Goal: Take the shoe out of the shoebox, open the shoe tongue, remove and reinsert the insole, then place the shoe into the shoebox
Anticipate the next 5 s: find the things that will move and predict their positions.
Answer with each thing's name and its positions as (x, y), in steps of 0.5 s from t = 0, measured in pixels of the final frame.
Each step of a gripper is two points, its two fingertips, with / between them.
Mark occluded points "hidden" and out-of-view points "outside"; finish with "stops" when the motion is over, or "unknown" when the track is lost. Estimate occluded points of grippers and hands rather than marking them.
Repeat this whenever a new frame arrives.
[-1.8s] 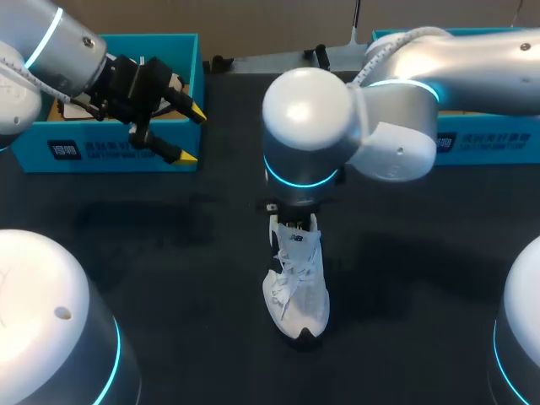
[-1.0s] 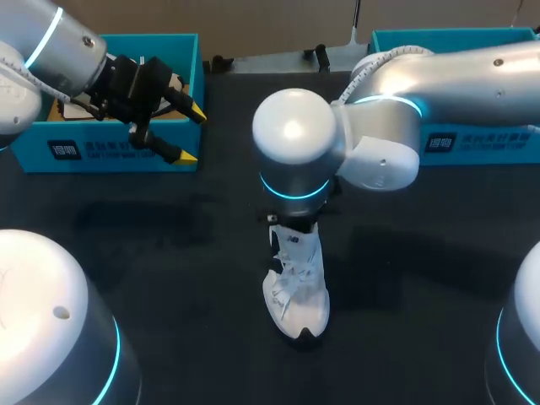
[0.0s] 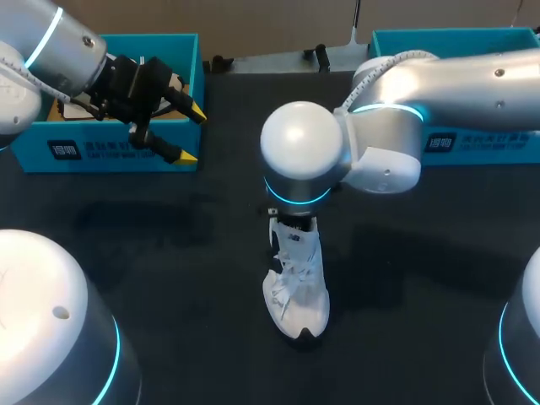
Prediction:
robot's right gripper: (295, 220)/(295, 220) (291, 208)/(291, 208) (293, 220)/(293, 220) (293, 230)/(293, 230) (294, 228)/(294, 228) (291, 234)/(299, 234) (274, 238)/(315, 239) (272, 239)/(317, 240) (269, 243)/(316, 247) (266, 254)/(316, 262) (283, 256)/(304, 258)

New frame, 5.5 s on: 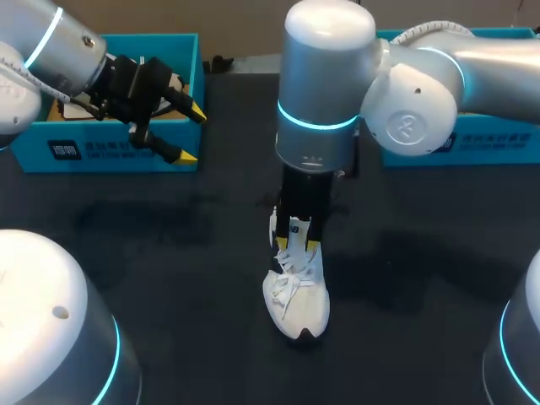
robot's right gripper: (287, 248)/(304, 250) (296, 236)/(307, 236) (296, 227)/(311, 227) (304, 220)/(319, 219) (302, 220)/(318, 219) (295, 205)/(314, 197) (285, 201)/(314, 167) (276, 205)/(292, 165) (289, 202)/(292, 163) (296, 207)/(298, 173) (296, 207)/(297, 189)

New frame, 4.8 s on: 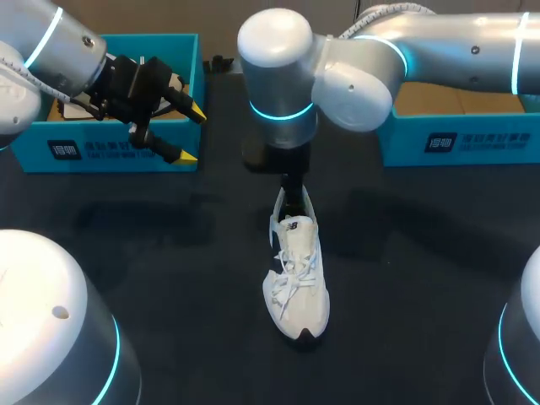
white sneaker: (296, 263) (292, 261) (296, 236) (320, 191) (338, 159) (348, 145) (382, 119) (451, 92) (481, 84) (483, 83) (514, 79)
robot's right gripper: (297, 205)/(298, 184) (296, 203)/(297, 196) (300, 181)/(300, 175) (313, 126)/(313, 120) (326, 88)/(326, 81) (327, 88)/(327, 82) (362, 61)/(361, 56) (436, 43)/(435, 38) (459, 36)/(458, 31) (460, 36)/(459, 31) (502, 34)/(501, 29)

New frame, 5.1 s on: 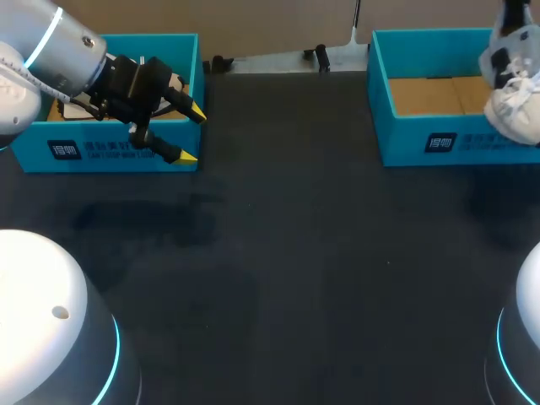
white sneaker: (521, 78) (535, 86) (508, 76) (494, 66) (485, 57) (480, 55) (480, 58) (478, 64) (477, 73) (475, 82) (473, 94)
robot's right gripper: (512, 33)/(511, 28) outside outside outside outside outside outside outside outside outside outside

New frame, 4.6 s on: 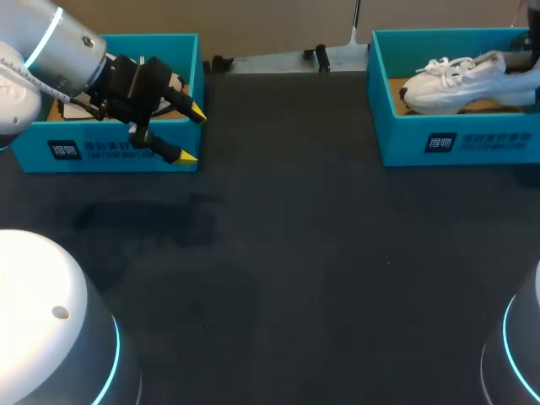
white sneaker: (475, 84) (473, 96) (472, 106) (472, 110) stops
robot's right gripper: outside outside outside (538, 117)/outside (535, 120)/outside (528, 122)/outside (528, 114)/outside (524, 103)/outside (513, 84)/outside (507, 78)/outside (502, 79)/outside

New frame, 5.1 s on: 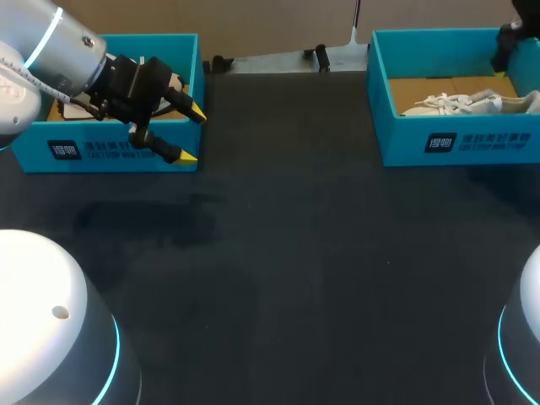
robot's left gripper: (201, 124)/(194, 160) (201, 122)/(191, 160) (164, 97)/(137, 134) (151, 94)/(111, 119) (153, 98)/(107, 113) (130, 90)/(83, 97) (89, 81)/(43, 85) (75, 77)/(32, 76) (76, 77)/(33, 76) (65, 71)/(23, 66) (63, 61)/(23, 56)
robot's right gripper: (499, 82)/outside (496, 95)/outside stops

